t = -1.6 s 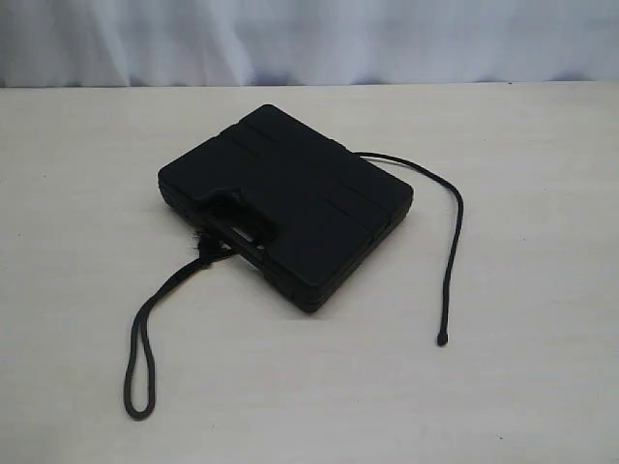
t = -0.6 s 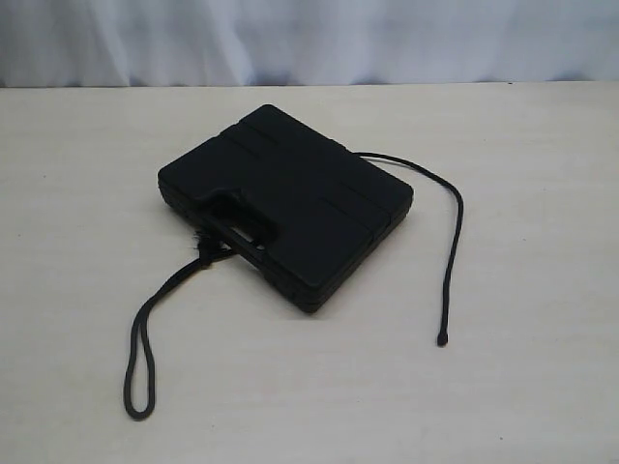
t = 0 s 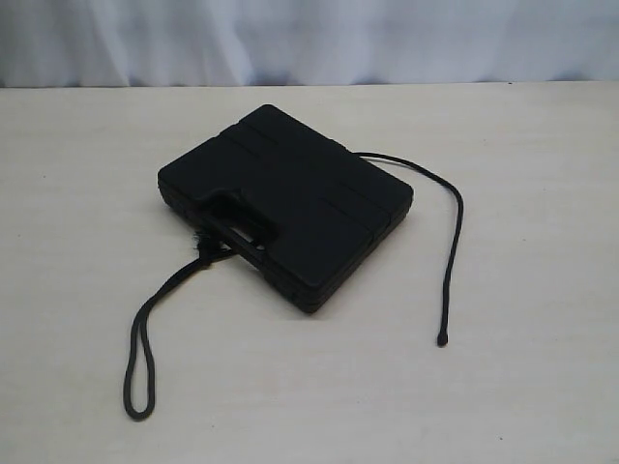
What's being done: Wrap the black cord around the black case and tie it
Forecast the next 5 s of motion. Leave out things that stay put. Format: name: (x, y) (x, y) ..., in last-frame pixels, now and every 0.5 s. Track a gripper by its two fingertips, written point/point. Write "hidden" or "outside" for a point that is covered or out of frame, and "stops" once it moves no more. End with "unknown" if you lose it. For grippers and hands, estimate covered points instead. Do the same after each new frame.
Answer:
black plastic case: (285, 205) (285, 205) (285, 205) (285, 205) (285, 205) (285, 205) (282, 201) (271, 188) (266, 175) (268, 170) (269, 168)
black cord: (265, 253) (265, 253) (265, 253) (265, 253) (265, 253) (265, 253) (261, 255) (249, 263) (239, 271) stops
robot's left gripper: outside outside (14, 42)/(14, 42) (202, 211)/(201, 215) (230, 216)/(214, 250) (250, 225)/(233, 256) (246, 247)/(238, 259) (236, 197)/(224, 214) (237, 158)/(225, 178) (237, 146)/(225, 166) (240, 139)/(228, 160)
robot's right gripper: outside outside (513, 47)/(517, 46) (381, 168)/(383, 165) (384, 158)/(387, 156) (387, 159)/(390, 156) (389, 158)/(392, 155) (382, 174)/(396, 153) (340, 191)/(368, 123) (353, 237)/(372, 170) (328, 241)/(347, 177)

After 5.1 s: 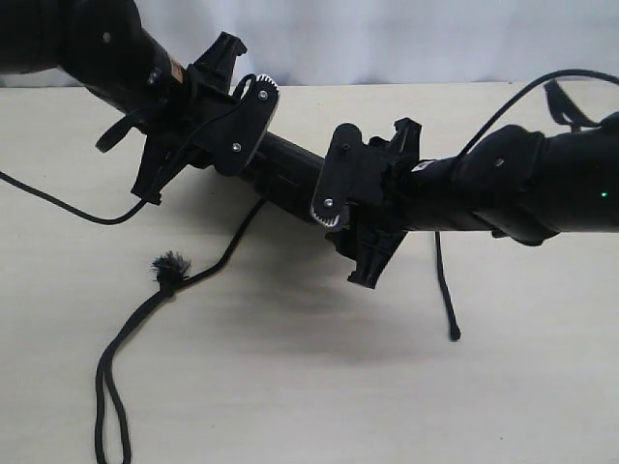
black plastic case: (269, 168) (269, 166) (270, 165) (271, 165) (271, 165) (271, 165) (274, 160) (309, 140) (330, 131) stops
black cord: (239, 271) (239, 271) (239, 271) (239, 271) (239, 271) (239, 270) (238, 269) (250, 265) (259, 263) (260, 264) (266, 270)
robot's left gripper: (240, 139)/(228, 160) (241, 137)/(229, 158) (242, 132)/(231, 153) (244, 133)/(233, 154) (243, 133)/(233, 154) (243, 134)/(232, 155) (243, 131)/(232, 154) outside/(222, 62) (164, 238)/(126, 276) (196, 270)/(153, 280) (193, 283)/(184, 285)
robot's right gripper: (330, 242)/(349, 179) (338, 239)/(360, 180) (370, 212)/(403, 148) (377, 189)/(435, 133) (327, 235)/(362, 175) (312, 217)/(339, 160) (311, 205)/(335, 159) (332, 190)/(366, 152) (356, 186)/(398, 160) stops

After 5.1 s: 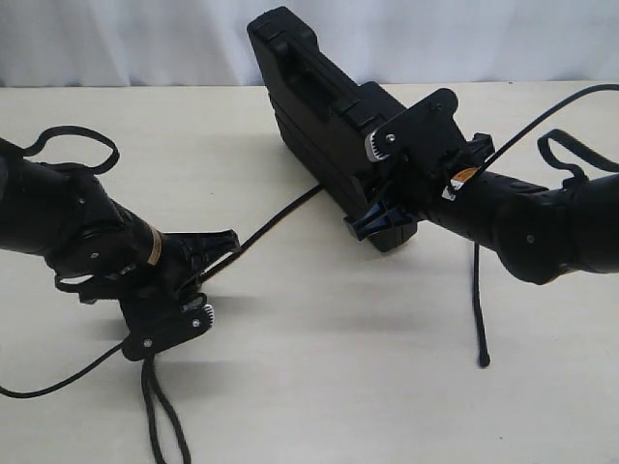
black plastic case: (332, 131) (332, 131) (333, 131) (333, 131) (333, 131) (333, 131) (333, 131) (326, 132) (320, 140) (314, 147) (308, 155)
black cord: (267, 272) (280, 233) (294, 195) (310, 170) (309, 175) (311, 169) (312, 169) (339, 160) (347, 166) (355, 171) (364, 176)
robot's left gripper: (196, 284)/(187, 287) (194, 205)/(193, 215) (122, 165)/(126, 173) (152, 134)/(157, 142) (151, 151)/(157, 158) (156, 144)/(162, 150) (152, 146)/(158, 153) (203, 125)/(210, 131) (225, 135)/(232, 140) (238, 145)/(244, 150) (243, 145)/(250, 150)
robot's right gripper: (356, 187)/(398, 160) (356, 187)/(398, 161) (356, 187)/(398, 161) (356, 187)/(398, 161) (356, 187)/(398, 162) (356, 188)/(398, 162) (356, 188)/(398, 162) (352, 193)/(393, 164) (344, 211)/(384, 175) (347, 222)/(386, 185) (356, 233)/(411, 194)

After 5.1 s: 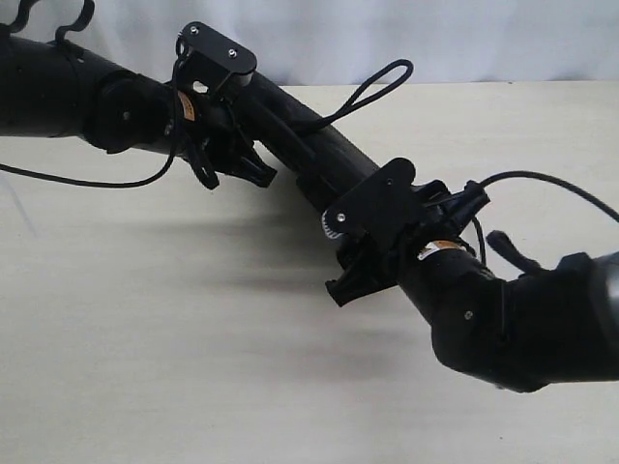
black plastic case: (308, 157) (311, 174) (311, 174) (311, 174) (311, 174) (315, 176) (301, 224) stops
black cord: (364, 178) (368, 188) (368, 188) (368, 189) (368, 191) (368, 192) (372, 201) (372, 198) stops
robot's left gripper: (244, 144)/(250, 149) (245, 142)/(251, 147) (244, 143)/(251, 147) (244, 143)/(251, 148) (244, 143)/(251, 148) (233, 140)/(257, 159) (190, 131)/(217, 170) (259, 161)/(281, 198) (260, 160)/(273, 179) (263, 165)/(269, 173) (257, 172)/(264, 179)
robot's right gripper: (350, 237)/(405, 197) (313, 240)/(373, 196) (337, 162)/(395, 137) (328, 124)/(360, 149) (315, 94)/(332, 113) (323, 103)/(325, 106) (320, 102)/(322, 105) (316, 89)/(318, 91) (315, 89)/(317, 91) (308, 69)/(330, 93) (398, 43)/(430, 64)

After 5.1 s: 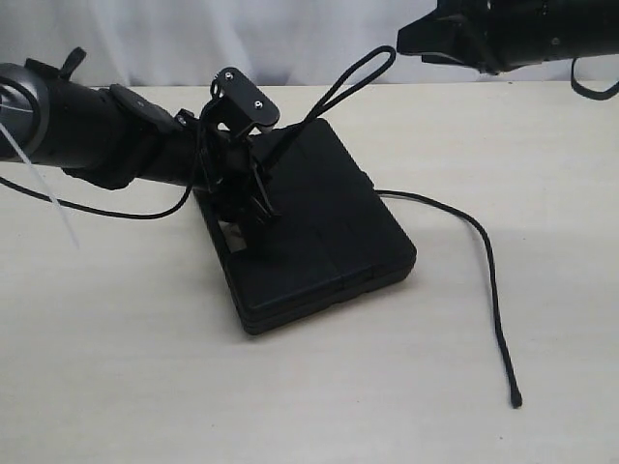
black cord: (372, 193) (372, 193) (374, 195) (375, 199) (376, 201) (376, 203) stops
robot's right gripper: (397, 40)/(422, 53) (350, 76)/(354, 75) (360, 88)/(363, 87) (362, 123)/(364, 121) (379, 144)/(380, 141) (381, 121)/(381, 118) (383, 144)/(382, 140) (381, 178)/(374, 124) (392, 149)/(390, 121) (376, 132)/(375, 128) (367, 138)/(367, 135)

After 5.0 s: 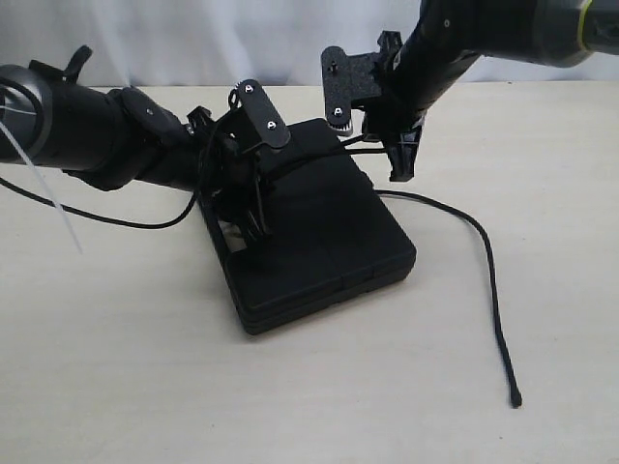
black plastic case: (302, 224) (302, 224) (302, 224) (302, 224) (302, 224) (302, 224) (302, 224) (302, 224) (290, 231) stops
robot's right gripper: (367, 138)/(367, 135) (379, 172)/(378, 168) (370, 167)/(370, 164) (352, 174)/(352, 171) (352, 187)/(352, 147) (405, 129)/(427, 119) (356, 160)/(389, 159) (352, 165)/(384, 165) (345, 186)/(368, 183) (369, 135)/(372, 135) (363, 123)/(366, 121)

